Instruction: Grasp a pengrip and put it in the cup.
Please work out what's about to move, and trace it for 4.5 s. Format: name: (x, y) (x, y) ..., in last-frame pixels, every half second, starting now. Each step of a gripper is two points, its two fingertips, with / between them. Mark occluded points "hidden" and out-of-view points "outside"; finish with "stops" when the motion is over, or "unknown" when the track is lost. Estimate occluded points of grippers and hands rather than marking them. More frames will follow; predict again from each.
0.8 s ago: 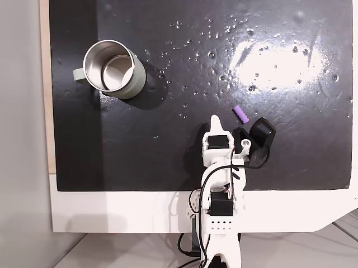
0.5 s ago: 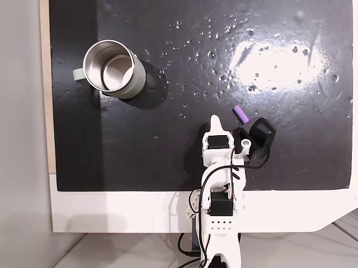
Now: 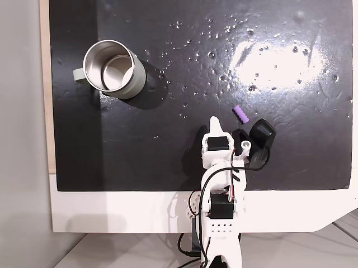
purple pen grip: (241, 114) (241, 114) hidden hidden hidden (235, 121) (215, 98) (190, 70) (140, 63) (99, 56)
white robot gripper: (214, 117)/(214, 119) (219, 112)/(218, 117) (230, 104)/(226, 118) (247, 94)/(236, 122) (246, 103)/(237, 124) (241, 116)/(237, 125) (221, 97)/(218, 103) (197, 69)/(196, 76) (145, 57)/(146, 66) (104, 47)/(106, 58)

